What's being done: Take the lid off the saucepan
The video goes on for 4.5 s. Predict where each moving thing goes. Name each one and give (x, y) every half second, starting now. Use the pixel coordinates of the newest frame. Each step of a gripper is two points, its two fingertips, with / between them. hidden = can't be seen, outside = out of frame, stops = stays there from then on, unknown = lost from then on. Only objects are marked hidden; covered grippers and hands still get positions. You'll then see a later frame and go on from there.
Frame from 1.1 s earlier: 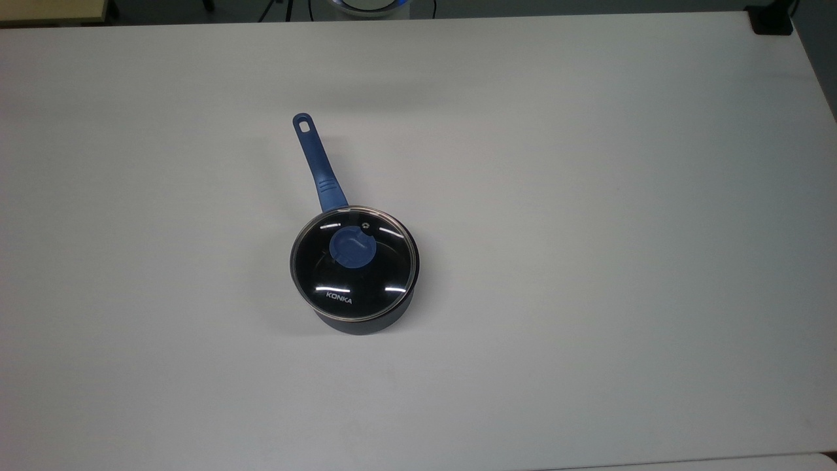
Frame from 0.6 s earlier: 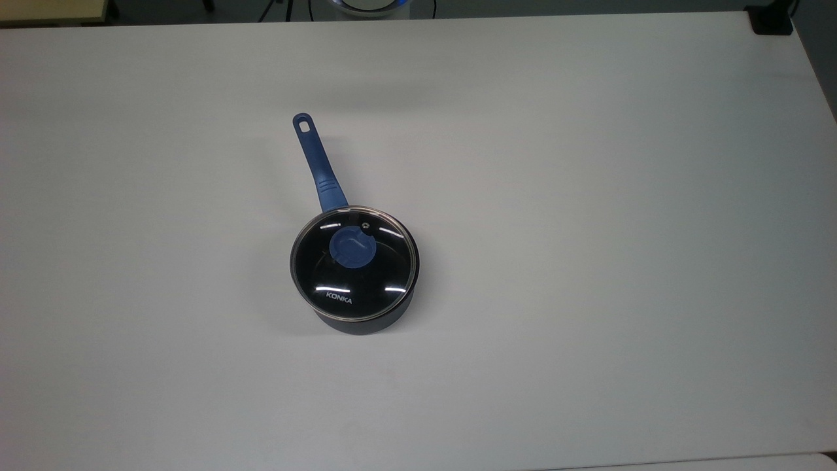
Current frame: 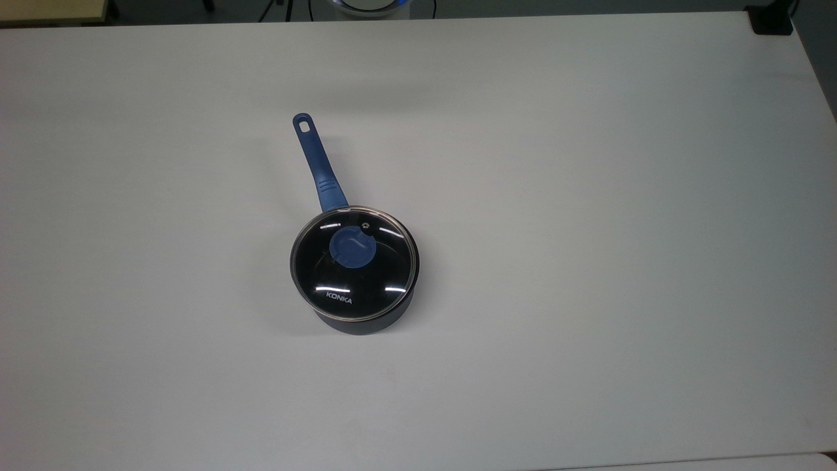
glass lid with blue knob: (354, 262) (354, 262) (354, 262) (357, 264) (359, 268) (314, 182) (303, 62) (334, 86) (359, 118) (366, 120)
gripper: (199, 0)/(276, 5) (227, 82)/(298, 90) (307, 204)/(363, 230) (341, 238)/(392, 267) (349, 255)/(383, 276) (303, 181)/(342, 193) (287, 57)/(324, 51) (329, 86)/(361, 78) (343, 111)/(384, 104) (286, 46)/(349, 49)

